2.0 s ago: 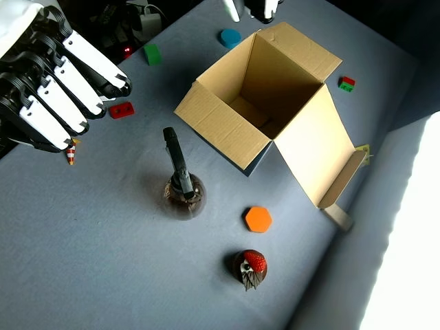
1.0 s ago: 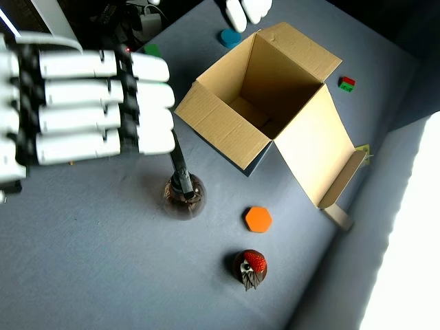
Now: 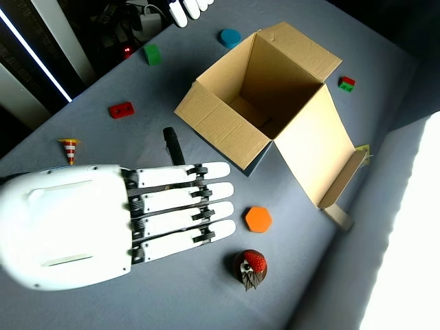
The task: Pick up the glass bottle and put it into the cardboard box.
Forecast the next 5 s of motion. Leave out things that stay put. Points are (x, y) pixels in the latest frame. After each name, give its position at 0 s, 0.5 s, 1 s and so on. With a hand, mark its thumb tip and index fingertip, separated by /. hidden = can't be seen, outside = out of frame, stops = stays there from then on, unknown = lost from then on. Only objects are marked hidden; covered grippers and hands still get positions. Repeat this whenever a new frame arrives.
glass spray bottle with black nozzle: (182, 183) (182, 183) (182, 183) (182, 183) (182, 183) (182, 183) (181, 183) (171, 188) (160, 188) (176, 160) (191, 128)
left robot hand: (131, 182)/(230, 168) (148, 181)/(240, 174) (157, 178)/(247, 174) (161, 177)/(248, 171) (164, 176)/(249, 168) (164, 176)/(248, 168) (165, 179)/(231, 170) (157, 188)/(186, 180) (138, 181)/(173, 172) (152, 131)/(188, 123) (166, 80)/(203, 71)
right robot hand: (113, 0)/(183, 26) (104, 17)/(175, 46) (97, 40)/(164, 70) (114, 52)/(179, 77) (127, 63)/(190, 85) (134, 70)/(195, 88) (141, 74)/(198, 83) (144, 75)/(198, 82) stops

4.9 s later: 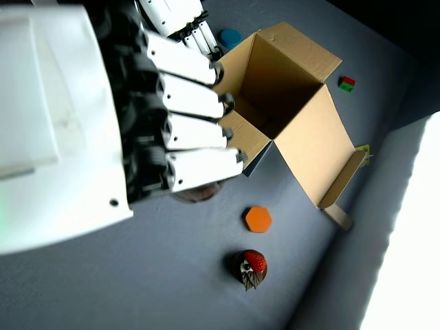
glass spray bottle with black nozzle: (187, 141) (200, 98) (219, 72) (236, 62) (247, 69) (250, 73) (248, 76) (246, 79) (244, 81) (241, 83) hidden
left robot hand: (162, 96)/(198, 88) (175, 41)/(214, 31) (199, 14)/(237, 7) (220, 10)/(253, 3) (232, 23)/(264, 12) (237, 32)/(267, 19) (237, 38)/(264, 25) (237, 45)/(262, 32) (237, 49)/(275, 34) (237, 52)/(297, 33) (230, 52)/(320, 36)
right robot hand: (146, 74)/(199, 81) (146, 74)/(199, 81) (146, 74)/(199, 81) (146, 76)/(199, 82) (146, 76)/(199, 82) (145, 75)/(199, 82) (145, 75)/(199, 82) (145, 74)/(199, 82) (144, 74)/(199, 82) (143, 74)/(199, 82) (134, 62)/(187, 72)

